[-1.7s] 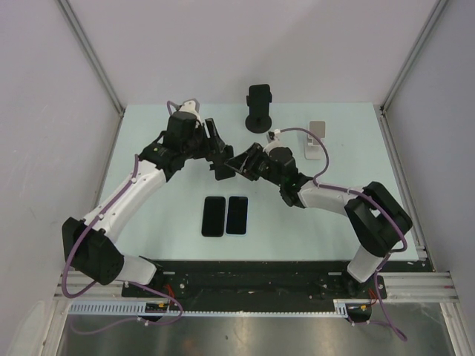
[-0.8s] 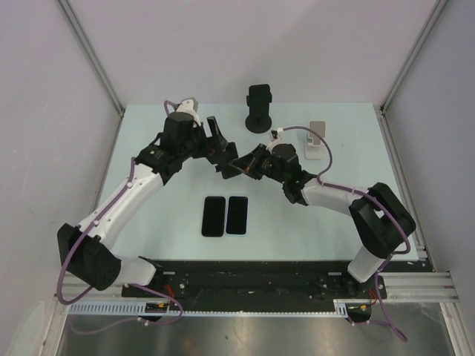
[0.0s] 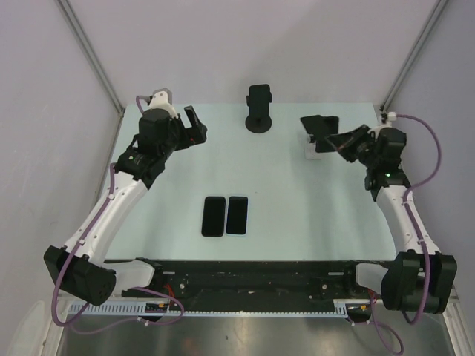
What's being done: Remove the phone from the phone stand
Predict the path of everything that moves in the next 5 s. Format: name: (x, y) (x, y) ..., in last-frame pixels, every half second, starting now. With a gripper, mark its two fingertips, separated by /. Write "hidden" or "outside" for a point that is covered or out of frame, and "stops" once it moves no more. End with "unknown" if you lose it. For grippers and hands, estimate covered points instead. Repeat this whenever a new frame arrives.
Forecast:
black folding phone stand: (321, 133) (339, 136) (342, 139) (336, 142) stops
robot's left gripper: (179, 134)/(205, 127) (179, 134)/(205, 128) (182, 136)/(208, 131) (186, 139)/(211, 134) (186, 139)/(212, 135) (186, 139)/(212, 135) (186, 139)/(212, 135) (187, 140)/(212, 135) (186, 138)/(211, 133) (185, 144)/(212, 144) (196, 149)/(221, 153)
robot's right gripper: (327, 138)/(327, 138) (352, 144)/(352, 144) (350, 140)/(350, 140) (342, 147)/(342, 147) (341, 148)/(341, 148) (343, 148)/(343, 148) (345, 143)/(345, 152) (354, 138)/(358, 152) (348, 108)/(366, 118) (279, 86)/(298, 77) (257, 102)/(271, 90)

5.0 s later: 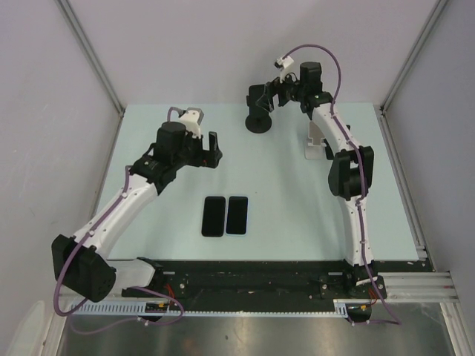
black round-base phone stand: (258, 113) (260, 118) (260, 120) (261, 124) (270, 152) (280, 180) (284, 192) (285, 193) (285, 194) (285, 194) (286, 198)
black smartphone: (259, 100) (255, 102) (252, 104) (252, 108) (262, 135) (272, 161) (279, 174) (280, 178) (279, 179) (279, 179) (279, 183)
robot's left gripper: (196, 150)/(221, 154) (198, 153)/(223, 157) (199, 153)/(223, 158) (199, 153)/(223, 158) (201, 153)/(225, 158) (218, 157)/(241, 165) (240, 168)/(265, 175) (261, 164)/(288, 169) (268, 162)/(296, 166) (270, 166)/(292, 169) (280, 170)/(283, 171)
robot's right gripper: (257, 103)/(271, 91) (254, 103)/(263, 94) (255, 112)/(260, 107) (256, 109)/(259, 107) (269, 131)/(273, 128) (278, 167)/(283, 164) (285, 184)/(290, 182) (280, 183)/(297, 174) (301, 175)/(327, 169) (303, 177)/(329, 172) (290, 187)/(313, 180)

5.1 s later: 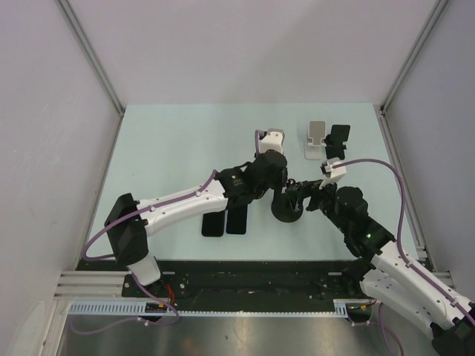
black round-base phone stand: (286, 200) (286, 202) (286, 202) (286, 202) (283, 206) (283, 210) (281, 213) (279, 214) stops
black smartphone: (279, 185) (278, 187) (274, 186) (274, 185) (275, 187) (276, 189) (274, 190) (270, 189) (266, 188) stops
robot's left gripper: (280, 171)/(283, 171) (279, 173)/(281, 173) (276, 173)/(278, 173) (274, 173)/(276, 174) (277, 177)/(279, 178) (277, 182)/(279, 183) (275, 183)/(277, 184) (266, 183)/(267, 184) (261, 181)/(262, 182) stops
robot's right gripper: (287, 189)/(308, 182) (272, 192)/(290, 185) (274, 190)/(280, 187) (280, 190)/(280, 190) (285, 188)/(303, 180) (276, 202)/(290, 192) (277, 199)/(281, 195) (273, 201)/(277, 196) (270, 199)/(275, 194) stops

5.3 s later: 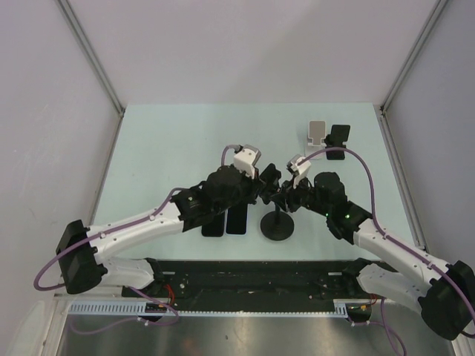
robot's left gripper: (261, 180)/(263, 181) (258, 177)/(260, 177) (261, 182)/(264, 183) (263, 184)/(266, 185) (259, 181)/(261, 181) (260, 181)/(263, 181) (271, 179)/(276, 180) (266, 176)/(288, 179) (260, 149)/(287, 153) (268, 173)/(285, 179) (274, 174)/(281, 176)
robot's right gripper: (272, 195)/(277, 190) (269, 185)/(281, 177) (279, 193)/(299, 183) (266, 211)/(284, 200) (258, 200)/(277, 192) (264, 196)/(282, 189) (279, 197)/(299, 190) (288, 196)/(308, 191) (290, 199)/(311, 193) (290, 200)/(310, 194) (287, 202)/(308, 195)

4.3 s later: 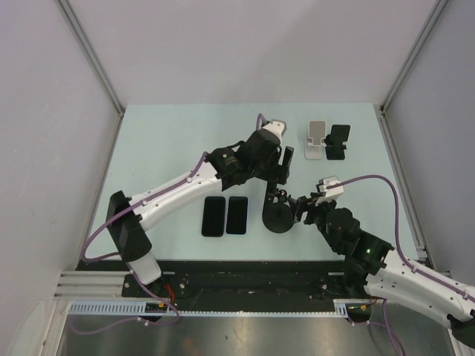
black round-base phone stand: (278, 211) (277, 210) (275, 209) (271, 209) (269, 210) (269, 210) (269, 210) (270, 208) (277, 205) (284, 202) (286, 199)
black smartphone: (271, 189) (268, 190) (266, 190) (260, 192) (257, 193) (257, 193) (257, 193) (258, 193) (262, 193) (263, 194) (250, 188)
robot's left gripper: (265, 167)/(288, 174) (271, 173)/(283, 177) (274, 173)/(277, 174) (259, 178)/(262, 178) (250, 180)/(253, 180) (252, 179)/(254, 179) (252, 179)/(255, 179) (253, 179)/(256, 178) (263, 173)/(266, 173) (263, 173)/(266, 173) (251, 161)/(254, 161)
robot's right gripper: (290, 199)/(311, 193) (289, 201)/(309, 195) (284, 204)/(304, 197) (268, 206)/(287, 196) (260, 205)/(277, 193) (259, 208)/(275, 195) (249, 211)/(265, 199) (256, 203)/(263, 199) (269, 197)/(271, 196) (280, 195)/(283, 193) (282, 191)/(286, 190)

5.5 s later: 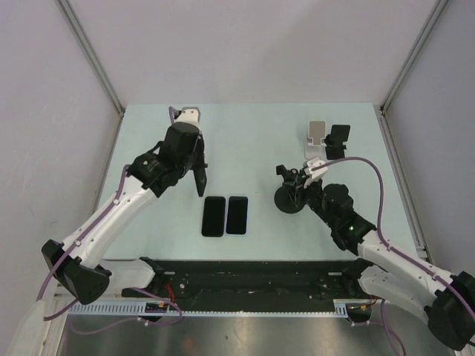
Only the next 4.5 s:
black round-base phone stand: (289, 191) (284, 158) (281, 142) (281, 141) stops
black smartphone: (200, 176) (187, 182) (180, 180) stops
robot's left gripper: (200, 155)/(203, 155) (186, 161)/(189, 161) (179, 160)/(181, 159) (179, 161)/(181, 161) (176, 159)/(179, 159) stops
robot's right gripper: (286, 181)/(290, 179) (281, 146)/(284, 143) (286, 131)/(287, 128) (283, 135)/(289, 123) (271, 123)/(289, 112) (278, 132)/(294, 127) (285, 130)/(295, 128) (292, 126)/(292, 126) stops

